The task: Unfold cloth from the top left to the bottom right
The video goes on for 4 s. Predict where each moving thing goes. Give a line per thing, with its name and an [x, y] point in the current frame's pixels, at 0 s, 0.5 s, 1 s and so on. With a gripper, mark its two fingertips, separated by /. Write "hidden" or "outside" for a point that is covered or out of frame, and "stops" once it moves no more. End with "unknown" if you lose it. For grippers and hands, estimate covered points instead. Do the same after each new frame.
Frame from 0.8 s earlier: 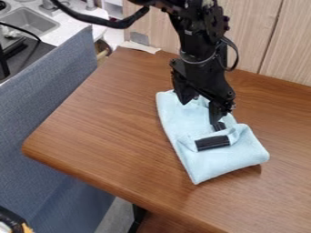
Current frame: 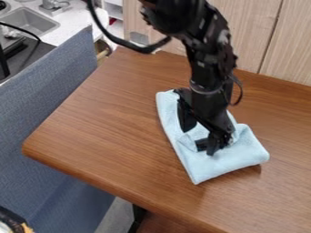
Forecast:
light blue cloth with black tape: [207, 136] [206, 135] [204, 134] [204, 133] [205, 133] [211, 139] [215, 147] [218, 155] [219, 156]
black robot gripper: [185, 132]/[210, 155] [189, 138]/[205, 152] [192, 144]/[201, 149] [195, 144]/[200, 145] [202, 132]/[207, 133] [223, 163]/[229, 164] [235, 194]/[241, 196] [231, 217]/[241, 223] [226, 210]/[247, 230]

